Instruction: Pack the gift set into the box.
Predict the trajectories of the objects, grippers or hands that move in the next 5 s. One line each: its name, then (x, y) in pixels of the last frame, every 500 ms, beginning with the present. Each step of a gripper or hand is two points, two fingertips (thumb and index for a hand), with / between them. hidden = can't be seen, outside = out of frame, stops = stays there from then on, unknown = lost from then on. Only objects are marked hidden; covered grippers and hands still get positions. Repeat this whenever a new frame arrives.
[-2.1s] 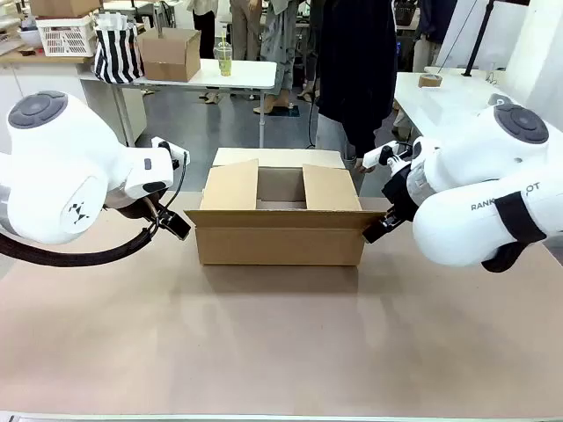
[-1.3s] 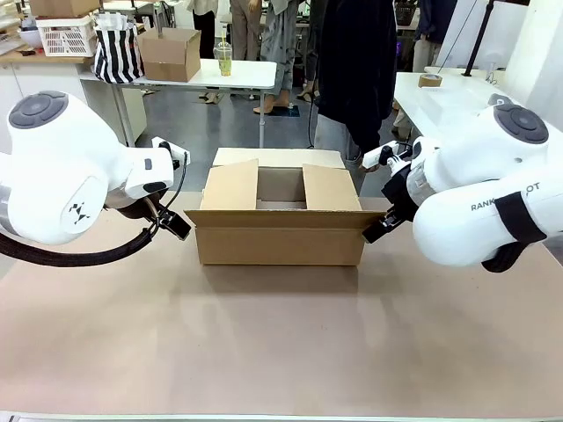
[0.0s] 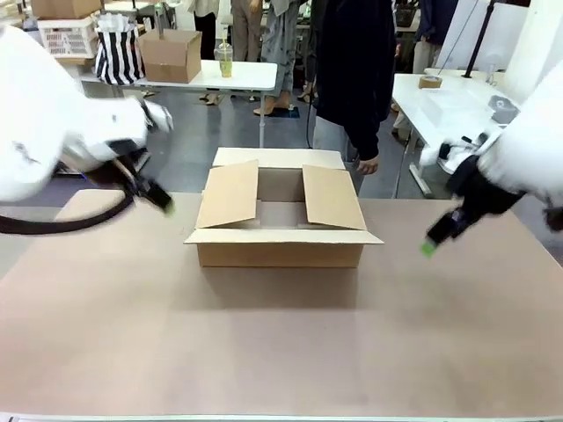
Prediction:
hand on the left: (358, 171)/(365, 174) (357, 169)/(364, 173) (359, 170)/(366, 174) (358, 170)/(365, 173) (392, 139)/(394, 143) (454, 108)/(454, 114) (497, 110)/(504, 116) (496, 98)/(504, 102) (494, 65)/(503, 63) (458, 98)/(448, 106) (460, 93)/(453, 103)
robot's left gripper: (170, 212)/(139, 193) (164, 99)/(129, 95) (187, 124)/(161, 126) (149, 63)/(160, 105) (153, 69)/(163, 111) (154, 73)/(163, 114) (152, 73)/(160, 114) (206, 77)/(187, 110) (246, 142)/(211, 151) (265, 175)/(230, 170) (275, 180)/(241, 171)
robot's right gripper: (451, 238)/(425, 252) (482, 185)/(459, 173) (459, 176)/(448, 148) (438, 138)/(459, 79) stops

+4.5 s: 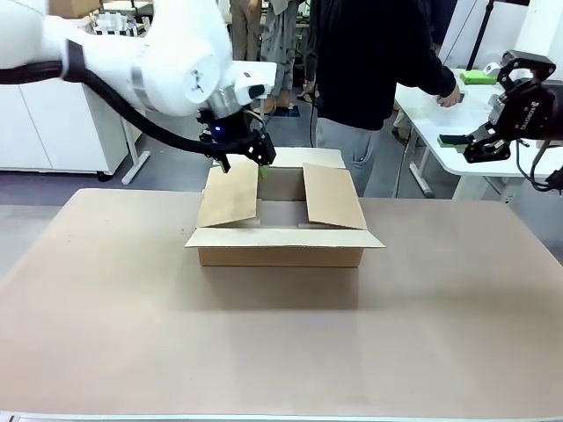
hand on the left: (458, 98)/(448, 106) (460, 93)/(453, 103) (462, 88)/(459, 99) (478, 93)/(479, 102) (498, 100)/(504, 107) (501, 99)/(508, 106) (482, 91)/(479, 101) (470, 92)/(470, 101) (461, 96)/(466, 101) (467, 98)/(472, 104) (478, 99)/(480, 108)
robot's left gripper: (265, 175)/(230, 170) (275, 180)/(241, 171) (261, 180)/(223, 177) (266, 190)/(226, 188) (256, 195)/(219, 186) (248, 186)/(210, 174) (234, 169)/(195, 155) (210, 156)/(169, 145) (187, 166)/(143, 164) (167, 182)/(124, 187) (166, 184)/(124, 192)

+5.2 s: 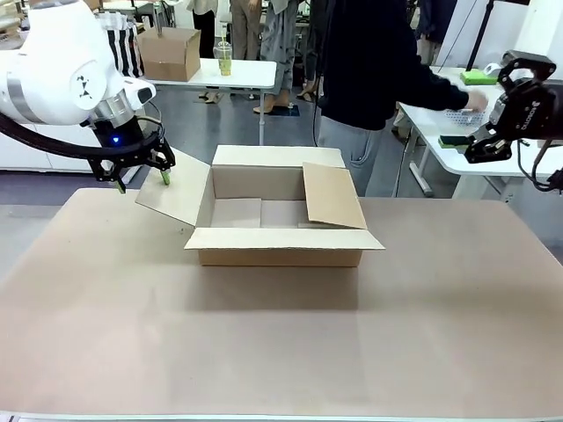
hand on the left: (482, 99)/(484, 110) (454, 95)/(457, 103) (472, 113)/(479, 118) (491, 131)/(500, 133) outside outside outside outside outside outside outside
robot's right gripper: (441, 141)/(460, 82) (355, 127)/(327, 84) (338, 142)/(297, 134) (324, 160)/(284, 168) (325, 160)/(285, 168) (333, 180)/(294, 188) (338, 191)/(301, 200) (365, 172)/(327, 183) (390, 162)/(350, 171) (426, 178)/(382, 182) (435, 193)/(391, 190)

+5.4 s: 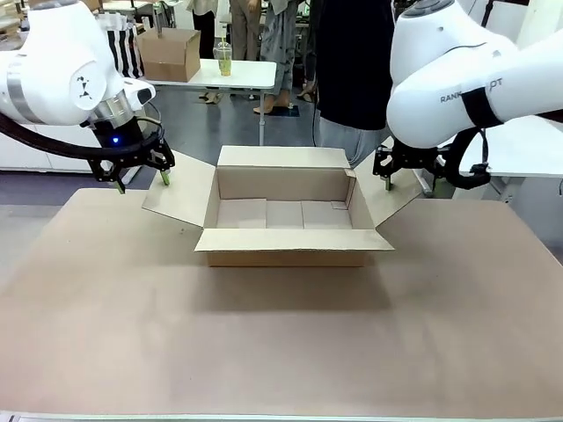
white plastic basket with gift set: hidden (404, 105) (350, 110) (311, 114) (292, 118) (286, 142) (287, 179) (289, 208) stops
hand on the left: outside (387, 100)/(384, 115) (320, 101)/(316, 112) (269, 101)/(262, 110) (241, 102)/(230, 108) (231, 126)/(218, 132) (232, 166)/(220, 174) (235, 184)/(227, 193) (237, 132)/(240, 142) (193, 165)/(188, 172) outside
hand on the right: outside outside outside (352, 100)/(359, 107) (348, 103)/(357, 111) (344, 128)/(355, 137) (339, 169)/(354, 177) (336, 187)/(349, 195) (340, 136)/(337, 142) (350, 164)/(354, 169) (348, 160)/(352, 167)

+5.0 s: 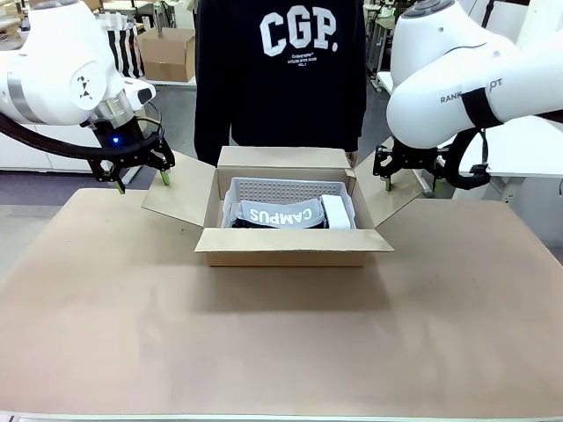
hand on the left: outside outside outside (215, 165)/(211, 173) (210, 167)/(204, 175) (199, 174)/(184, 182) (210, 168)/(194, 171) (233, 177)/(223, 181) (224, 176)/(220, 183) (235, 173)/(221, 182) (236, 192)/(207, 211)
hand on the right: (348, 160)/(352, 167) outside outside (379, 172)/(381, 182) (376, 173)/(379, 183) (381, 180)/(391, 190) (355, 169)/(360, 171) (342, 178)/(349, 184) (343, 179)/(350, 185) (319, 175)/(327, 190) (319, 176)/(327, 190)
robot's left gripper: (166, 183)/(124, 190) (166, 183)/(124, 190) (174, 176)/(132, 184) (203, 119)/(161, 147) (104, 91)/(92, 151) (96, 96)/(88, 156) stops
robot's right gripper: (434, 190)/(390, 188) (434, 190)/(390, 188) (435, 181)/(391, 177) (489, 141)/(444, 112) (509, 178)/(499, 120) (498, 185)/(492, 128) (503, 182)/(497, 124) stops

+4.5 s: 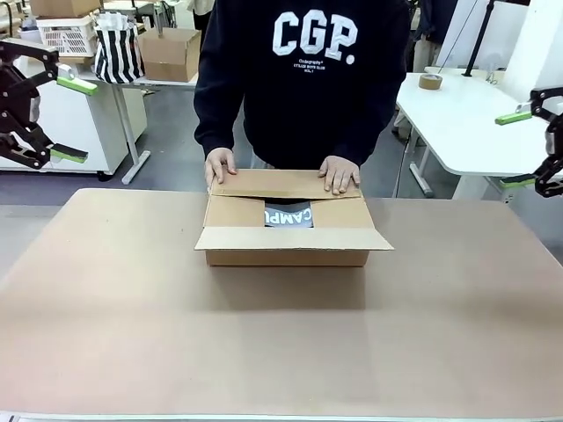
brown cardboard box: (289, 219) (289, 219) (289, 219) (289, 219) (289, 219) (288, 219) (290, 223) (292, 232) (290, 237) (288, 243) (287, 246)
hand on the left: (235, 173)/(221, 182) (236, 192)/(207, 211) (226, 194)/(204, 220) (219, 186)/(216, 210) (239, 199)/(223, 215) (252, 206)/(225, 226) (256, 201)/(222, 225) (248, 189)/(219, 208) (252, 189)/(225, 203) (255, 190)/(232, 197) (257, 190)/(236, 194)
hand on the right: (319, 175)/(327, 190) (319, 176)/(327, 190) (319, 175)/(327, 190) (319, 175)/(327, 189) (313, 173)/(324, 189) (310, 171)/(318, 188) (330, 180)/(327, 194) (340, 192)/(341, 203) (328, 192)/(336, 201) (315, 192)/(330, 199) (308, 192)/(327, 198)

